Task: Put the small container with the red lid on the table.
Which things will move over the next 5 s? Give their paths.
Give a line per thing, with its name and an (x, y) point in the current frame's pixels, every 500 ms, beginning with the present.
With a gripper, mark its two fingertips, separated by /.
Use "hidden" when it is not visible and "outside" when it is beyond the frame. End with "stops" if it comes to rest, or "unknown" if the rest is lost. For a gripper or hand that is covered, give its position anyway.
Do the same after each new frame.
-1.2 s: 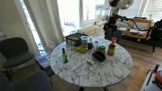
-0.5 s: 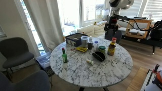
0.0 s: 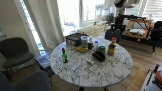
small container with red lid: (114, 40) (114, 40) (114, 40) (114, 40) (114, 40) (114, 40) (114, 38) (114, 34) (108, 33) (102, 33) (93, 40)
gripper: (121, 36)/(114, 36) (122, 36)/(114, 36) (122, 35)/(114, 35) (122, 36)/(115, 36) (120, 37)/(112, 37) (118, 39)/(111, 39) (116, 40)/(112, 40) (116, 35)/(113, 34) (110, 33)/(106, 32) (106, 33)/(102, 33) (88, 42)/(85, 42)

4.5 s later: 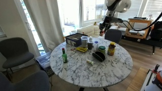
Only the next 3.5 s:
small container with red lid: (102, 33) (93, 40) (84, 47) (85, 51) (87, 55) (86, 54) (86, 54) (86, 55)
gripper: (104, 33)/(101, 33) (87, 43)/(84, 43) (85, 46)/(82, 47) (87, 52)/(84, 53) (89, 55)/(86, 56) (89, 52)/(85, 53) (88, 54)/(84, 55) (88, 54)/(84, 55)

